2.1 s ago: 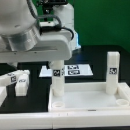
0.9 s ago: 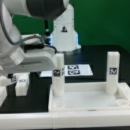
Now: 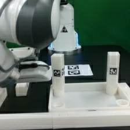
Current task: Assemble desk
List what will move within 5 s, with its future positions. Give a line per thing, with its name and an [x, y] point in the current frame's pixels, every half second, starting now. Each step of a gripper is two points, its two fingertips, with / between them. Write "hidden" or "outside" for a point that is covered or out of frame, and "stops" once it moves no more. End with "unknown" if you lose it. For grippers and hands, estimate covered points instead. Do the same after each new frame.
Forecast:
white desk leg: [22, 84] [22, 84] [22, 84] [23, 84] [23, 84] [15, 79] [21, 74] [35, 67] [55, 63] [78, 64] [104, 64]
gripper: [11, 83]/[32, 81] [11, 85]/[32, 84] [12, 86]/[32, 86] [15, 86]/[28, 86] [17, 85]/[26, 85] [6, 76]/[17, 75] [13, 61]/[24, 61] [23, 58]/[35, 58] [59, 43]/[72, 43] [83, 42]/[97, 41] [99, 46]/[113, 45]

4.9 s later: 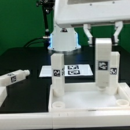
white desk leg: [103, 64] [116, 64] [123, 70] [127, 76] [126, 77] [125, 79] [125, 82] [126, 82] [127, 82] [125, 82] [123, 82]
gripper: [98, 46]/[112, 45] [112, 46]/[125, 45] [113, 47]/[126, 46] [123, 58]/outside [122, 59]/outside [119, 62]/outside [121, 66]/outside [114, 61]/outside [111, 64]/outside [112, 68]/outside [120, 69]/outside

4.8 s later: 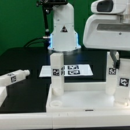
white desk leg: [123, 81] [123, 82] [124, 83] [125, 83] [125, 84] [125, 84] [126, 84] [125, 84] stops
white desk top: [88, 97] [89, 97] [91, 98] stops
gripper: [118, 69]/outside [119, 69]/outside [119, 70]/[126, 74] [116, 69]/[128, 74] [110, 69]/outside [121, 65]/outside [124, 66]/outside [124, 66]/outside [120, 66]/outside [125, 66]/[129, 68] [120, 66]/outside

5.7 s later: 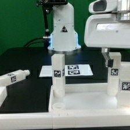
gripper: [113, 68]/outside [121, 69]/outside [119, 69]/[129, 71] [122, 68]/[126, 71] [122, 67]/[127, 72] [121, 67]/outside [113, 70]/outside [111, 71]/outside [118, 71]/outside [119, 69]/[126, 72] [122, 68]/[126, 72]

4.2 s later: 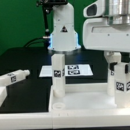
white desk leg: [123, 85] [125, 85] [126, 86] [125, 85] [125, 85] [125, 85] [123, 84] [124, 85] [121, 86] [120, 86] [120, 86]
white desk top: [91, 98] [91, 98] [91, 98] [91, 98] [91, 98] [91, 98] [90, 98] [90, 98] [88, 97] stops
gripper: [116, 71]/[128, 72] [121, 68]/[125, 71] [123, 66]/outside [125, 67]/outside [112, 72]/outside [118, 72]/outside [119, 71]/[129, 73] [122, 70]/[126, 74] [123, 71]/[122, 74] [126, 58]/[126, 64] [126, 55]/[125, 60]

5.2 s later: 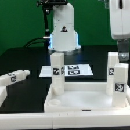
gripper: [123, 54]/[124, 59] [101, 46]/[110, 47] [65, 50]/[82, 49] [51, 53]/[72, 52] [19, 57]/[37, 57] [16, 60]/[32, 60] [6, 63]/[19, 65] outside/[11, 72] outside/[8, 76] [1, 76]/[10, 81] [4, 77]/[9, 80]

